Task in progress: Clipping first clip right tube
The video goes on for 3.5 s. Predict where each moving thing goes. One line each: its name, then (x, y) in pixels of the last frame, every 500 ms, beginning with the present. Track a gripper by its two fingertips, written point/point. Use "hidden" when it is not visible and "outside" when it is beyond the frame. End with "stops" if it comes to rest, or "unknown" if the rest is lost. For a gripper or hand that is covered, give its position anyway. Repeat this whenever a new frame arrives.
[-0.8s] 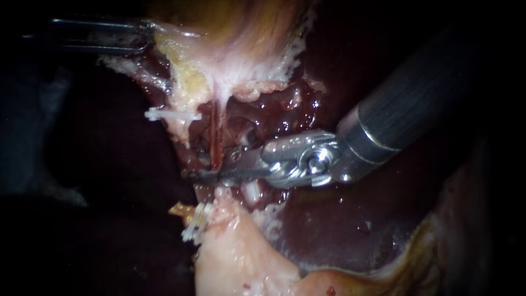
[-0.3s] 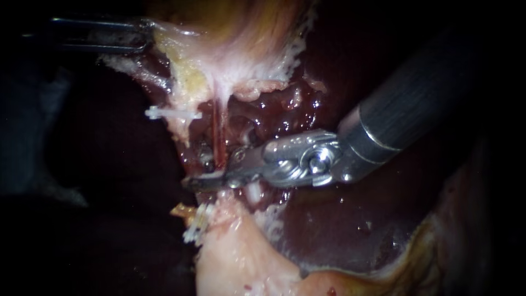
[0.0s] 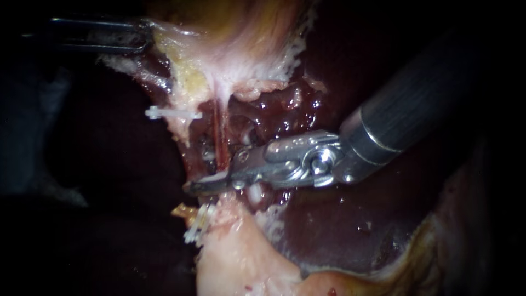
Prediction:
thin red artery tube: (221, 144) (226, 148) (223, 153) (215, 156) (208, 161) (206, 169) stops
white surgical clip: (215, 174) (222, 183) (225, 201) (211, 208) (200, 219) (201, 241) (196, 238) (192, 234)
right gripper: (203, 155)/(184, 188) (202, 164)/(187, 201) (196, 187)/(191, 225) (182, 193)/(177, 231) (169, 204)/(165, 242) (166, 229)/(165, 267) (163, 230)/(163, 256) (160, 231)/(160, 245)

